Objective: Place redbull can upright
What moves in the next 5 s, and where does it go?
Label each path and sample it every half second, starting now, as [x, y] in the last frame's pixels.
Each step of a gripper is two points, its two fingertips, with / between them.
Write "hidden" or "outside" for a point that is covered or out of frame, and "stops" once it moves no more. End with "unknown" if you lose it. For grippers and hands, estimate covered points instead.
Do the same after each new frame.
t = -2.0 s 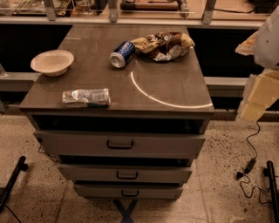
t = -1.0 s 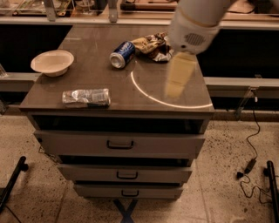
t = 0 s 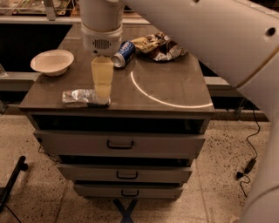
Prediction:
silver and blue Red Bull can: [86, 98] [86, 98] [86, 98] [86, 98] [86, 98] [87, 97] [87, 94] [90, 86] [96, 68] [100, 57] [101, 60]
robot gripper: [103, 102]/[106, 47] [85, 106]/[89, 53] [74, 111]/[78, 59] [69, 115]/[74, 64] [69, 115]/[76, 66] [71, 108]/[75, 81] [73, 103]/[75, 84] [75, 93]/[77, 77] [79, 72]/[82, 58] [82, 59]/[84, 46] [84, 61]/[86, 48]

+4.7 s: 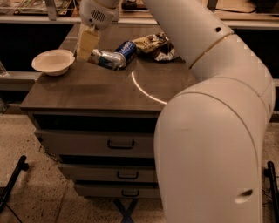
silver and blue Red Bull can: [101, 57] [101, 61] [110, 66] [130, 70] [137, 71] [141, 65] [152, 54] [157, 55] [160, 54] [168, 51] [176, 51]
robot gripper: [81, 60]/[84, 47] [86, 61]/[87, 48] [97, 63]/[97, 51] [116, 66]/[118, 55] [122, 67]/[125, 56] [128, 56]/[132, 47] [143, 42]/[147, 34] [149, 43]/[153, 35] [153, 42]/[157, 34] [162, 40]/[168, 31] [172, 40]/[178, 31]

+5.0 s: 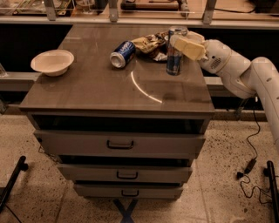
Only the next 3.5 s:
silver and blue Red Bull can: [176, 51] [180, 53] [183, 58] [183, 62] stops
robot gripper: [172, 40]/[178, 31] [176, 44]/[183, 35] [180, 50]/[187, 41] [180, 55]/[187, 44] [180, 62]/[186, 41] [182, 68]/[187, 35] [187, 67]/[194, 31] [197, 56]/[206, 15]

